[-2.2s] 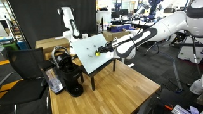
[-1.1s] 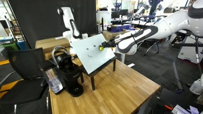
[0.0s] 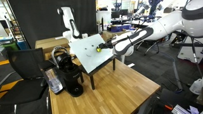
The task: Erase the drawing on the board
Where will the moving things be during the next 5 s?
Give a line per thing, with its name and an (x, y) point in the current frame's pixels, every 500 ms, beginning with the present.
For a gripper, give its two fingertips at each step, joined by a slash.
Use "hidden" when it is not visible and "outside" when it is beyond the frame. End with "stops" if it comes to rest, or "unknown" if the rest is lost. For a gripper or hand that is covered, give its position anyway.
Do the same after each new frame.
yellow eraser: (99, 50) (96, 52) (95, 52) (94, 49) (94, 47) (94, 47) (94, 48) (92, 48) (93, 46) (93, 45) (95, 45)
gripper: (100, 48)/(97, 48) (97, 50)/(94, 49) (97, 50)/(94, 50) (96, 47)/(93, 47) (96, 45)/(93, 44) (97, 45)/(94, 45) (95, 46)/(92, 45) (94, 46)/(91, 45) (94, 46)/(90, 45) (95, 43)/(92, 43) (97, 43)/(94, 43)

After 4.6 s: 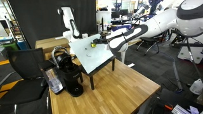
yellow eraser: (93, 45) (95, 45) (94, 46) (93, 47) (93, 49) (92, 49) (92, 48) (94, 47) (93, 47) (92, 49) (90, 49)
gripper: (95, 43)/(92, 43) (97, 43)/(94, 43) (96, 43)/(93, 44) (95, 45)/(92, 46) (95, 47)/(91, 47) (93, 47)/(90, 48) (94, 44)/(91, 44) (96, 43)/(93, 44) (95, 45)/(91, 45) (93, 46)/(90, 47) (91, 46)/(88, 48)

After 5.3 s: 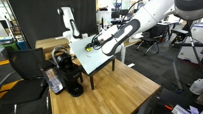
yellow eraser: (89, 49) (87, 49) (85, 50) (84, 51) (83, 52) (83, 52) (85, 53) (87, 56) (90, 57) (94, 57) (97, 57)
gripper: (90, 46)/(86, 47) (88, 46)/(85, 48) (86, 47)/(82, 49) (84, 48)/(81, 50) (84, 48)/(80, 51) (84, 48)/(81, 51) (85, 50)/(82, 53) (87, 52)/(85, 56) (90, 53)/(88, 57) (94, 53)/(92, 57) (98, 53)/(96, 57)

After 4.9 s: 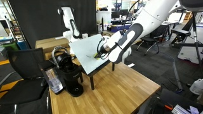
yellow eraser: (97, 57) (98, 57) (97, 60) (97, 59) (101, 62) (109, 67) (115, 66) (125, 64) (121, 68) (116, 75) (115, 79)
gripper: (97, 53)/(95, 57) (98, 54)/(96, 58) (97, 56)/(95, 60) (97, 56)/(93, 58) (102, 59)/(98, 61) (109, 64)/(105, 66) (116, 63)/(111, 64) (127, 61)/(122, 62) (123, 66)/(118, 67) (117, 73)/(113, 74) (116, 77)/(112, 78)

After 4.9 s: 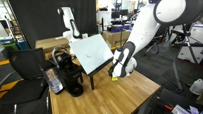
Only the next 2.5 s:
yellow eraser: (115, 79) (116, 80) (117, 82) stops
gripper: (116, 77)/(112, 77) (117, 78)/(113, 79) (119, 78)/(111, 79) (116, 76)/(108, 78) (116, 75)/(107, 78) (114, 75)/(104, 77)

